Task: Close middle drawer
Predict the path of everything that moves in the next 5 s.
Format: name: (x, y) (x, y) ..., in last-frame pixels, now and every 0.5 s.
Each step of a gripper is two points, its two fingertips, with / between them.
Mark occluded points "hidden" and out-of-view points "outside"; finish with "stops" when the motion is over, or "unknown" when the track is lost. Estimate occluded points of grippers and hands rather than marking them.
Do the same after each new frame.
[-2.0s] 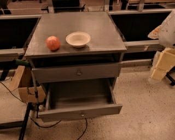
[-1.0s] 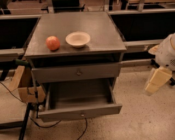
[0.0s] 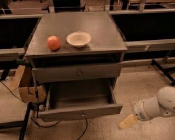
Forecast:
robot gripper: (119, 128)/(131, 104) (116, 127)/(129, 105) (114, 123)/(127, 105) (109, 118)/(122, 105) (104, 112)/(111, 107) (106, 111)/(110, 108) (102, 109)/(104, 107) (103, 109)/(105, 107) (102, 108)/(105, 106) stops

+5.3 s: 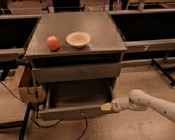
gray wooden drawer with knob: (80, 98) (80, 98) (80, 98) (80, 98) (80, 97) (80, 97) (80, 96) (80, 95) (80, 93) (80, 91) (80, 90)
robot gripper: (101, 108)/(103, 106) (99, 113)/(101, 111) (97, 119)/(98, 117) (97, 118)/(98, 116) (98, 114)/(99, 112) (100, 110)/(101, 108) (101, 107)/(103, 106) (101, 106)/(103, 104) (100, 102)/(102, 100) (98, 95)/(100, 94) (95, 90)/(97, 88)

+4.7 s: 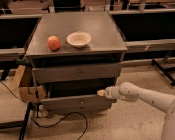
gray wooden drawer with knob: (80, 90) (80, 90) (80, 90) (80, 90) (80, 90) (80, 90) (80, 90) (80, 89) (80, 89) (80, 88) (80, 87)
robot gripper: (97, 93)/(99, 91) (94, 90)/(96, 88) (96, 93)/(98, 91) (99, 98)/(100, 96) (98, 103)/(100, 101) (96, 102)/(98, 100) (95, 100)/(97, 98) (95, 99)/(97, 97) (95, 97)/(97, 96) (94, 96)/(96, 94) (94, 95)/(96, 93)

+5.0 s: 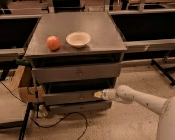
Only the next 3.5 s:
gray wooden drawer with knob: (80, 87) (79, 86) (79, 86) (80, 86) (80, 84) stops
robot gripper: (94, 95)/(96, 93) (93, 95)/(95, 93) (92, 95)/(94, 93) (92, 94)/(94, 92) (92, 93)/(93, 91) (91, 90)/(93, 89) (91, 90)/(93, 88) (92, 91)/(94, 89)

